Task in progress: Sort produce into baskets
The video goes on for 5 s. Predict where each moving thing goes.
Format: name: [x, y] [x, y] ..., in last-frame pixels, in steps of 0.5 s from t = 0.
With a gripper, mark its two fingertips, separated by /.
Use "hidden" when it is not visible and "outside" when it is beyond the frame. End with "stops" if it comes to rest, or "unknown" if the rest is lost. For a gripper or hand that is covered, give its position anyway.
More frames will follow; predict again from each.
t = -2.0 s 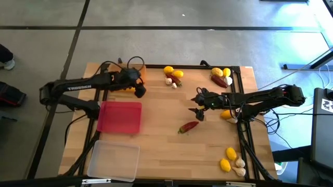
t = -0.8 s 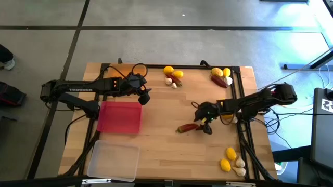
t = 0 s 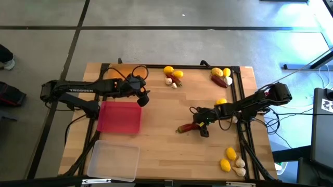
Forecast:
red chili pepper: [187, 128] [186, 124] [184, 111] [183, 102] [181, 104] [179, 105] [172, 106] [163, 108] hidden hidden [117, 120]
robot's left gripper: [146, 85]/[150, 91] [151, 87]/[154, 94] [158, 91]/[160, 100] [172, 99]/[174, 109] [179, 101]/[180, 110] [179, 103]/[179, 108] [177, 106]/[177, 111] [153, 105]/[154, 110] [125, 105]/[127, 108] [121, 109]/[124, 112] [115, 115]/[118, 118]
robot's right gripper: [193, 129]/[192, 125] [191, 125]/[191, 122] [188, 109]/[189, 107] [186, 103]/[187, 101] [183, 107]/[183, 105] [182, 109]/[182, 106] [182, 111]/[183, 104] [183, 117]/[182, 110] stops

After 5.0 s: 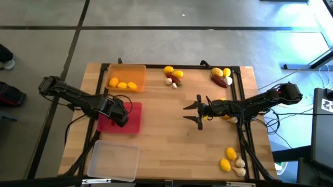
robot's left gripper: [115, 115]/[118, 118] [115, 117]/[118, 119] [115, 117]/[118, 120] [115, 116]/[120, 121] [133, 108]/[136, 114] [148, 98]/[149, 105] [150, 96]/[152, 103] [151, 94]/[153, 100] stops
robot's right gripper: [183, 116]/[183, 109] [183, 116]/[183, 109] [183, 116]/[183, 109] [183, 115]/[183, 108] [184, 102]/[186, 95] [184, 90]/[187, 85] [181, 88]/[185, 84] [181, 88]/[184, 84] [181, 86]/[182, 84] [182, 84]/[182, 84] [183, 81]/[183, 81]

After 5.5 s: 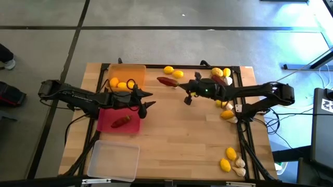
red chili pepper: [168, 82] [161, 91] [160, 95] [160, 95] [157, 94] [153, 94] [135, 102] [128, 107] [124, 111] stops
robot's left gripper: [153, 95]/[156, 102] [156, 92]/[158, 101] [156, 91]/[157, 101] [156, 93]/[157, 97] [156, 92]/[157, 96] [148, 92]/[149, 96] [134, 99]/[134, 102] [122, 105]/[123, 108] [119, 107]/[120, 110] [117, 107]/[119, 110] [116, 105]/[118, 109]
robot's right gripper: [179, 85]/[179, 85] [174, 93]/[174, 93] [173, 96]/[173, 96] [173, 96]/[173, 96] [173, 98]/[174, 95] [183, 102]/[183, 95] [184, 107]/[184, 100] stops

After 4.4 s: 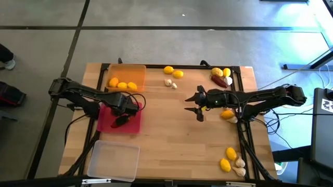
robot's left gripper: [118, 107]/[119, 110] [117, 106]/[118, 109] [116, 104]/[119, 111] [132, 101]/[134, 107] [144, 101]/[145, 108] [147, 101]/[149, 108] [148, 100]/[149, 107] [148, 100]/[149, 107] [148, 100]/[149, 107] [148, 100]/[149, 107] [150, 98]/[151, 105]
robot's right gripper: [185, 108]/[185, 101] [185, 108]/[185, 101] [185, 108]/[185, 101] [185, 105]/[186, 98] [186, 98]/[190, 88] [187, 85]/[192, 76] [181, 76]/[185, 68] [177, 77]/[181, 70] [178, 77]/[179, 72] [176, 76]/[177, 71] [176, 85]/[176, 80]

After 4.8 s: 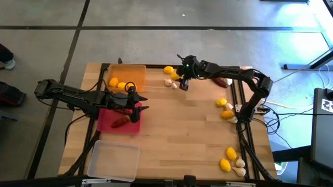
yellow lemon: [176, 75] [173, 83] [170, 91] [168, 99] [166, 101] [165, 101] [163, 100] [150, 89] [139, 80] [137, 82] [137, 86]
robot's left gripper: [148, 100]/[149, 107] [151, 94]/[152, 103] [157, 96]/[158, 105] [163, 98]/[164, 108] [165, 96]/[166, 106] [165, 98]/[166, 105] [164, 98]/[165, 104] [147, 85]/[150, 90] [137, 78]/[141, 81] [136, 81]/[141, 84] [135, 82]/[141, 86]
robot's right gripper: [176, 80]/[177, 75] [176, 91]/[176, 85] [170, 101]/[170, 95] [169, 102]/[169, 96] [167, 104]/[167, 98] [167, 105]/[166, 99] [172, 106]/[171, 95] [190, 112]/[190, 101] [192, 116]/[192, 105] stops

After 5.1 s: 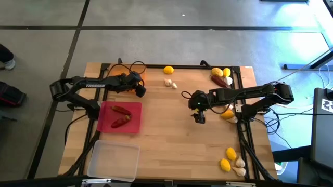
small white garlic: [174, 86] [174, 86] [174, 86] [174, 86] [174, 86] [174, 85] [174, 84] [172, 84] [168, 90] [166, 91] [165, 92]
robot's left gripper: [135, 82]/[141, 86] [136, 78]/[142, 83] [145, 89]/[149, 95] [147, 90]/[151, 96] [147, 90]/[151, 96] [147, 90]/[151, 96] [147, 90]/[151, 96] [154, 92]/[157, 100] [161, 93]/[163, 102] [161, 91]/[164, 99] [162, 92]/[164, 96]
robot's right gripper: [191, 115]/[192, 105] [190, 112]/[191, 101] [183, 101]/[187, 91] [176, 93]/[180, 85] [172, 88]/[177, 81] [173, 86]/[176, 82] [174, 85]/[175, 84] [171, 85]/[172, 84] [169, 91]/[169, 90] [167, 91]/[168, 90] [166, 92]/[166, 91]

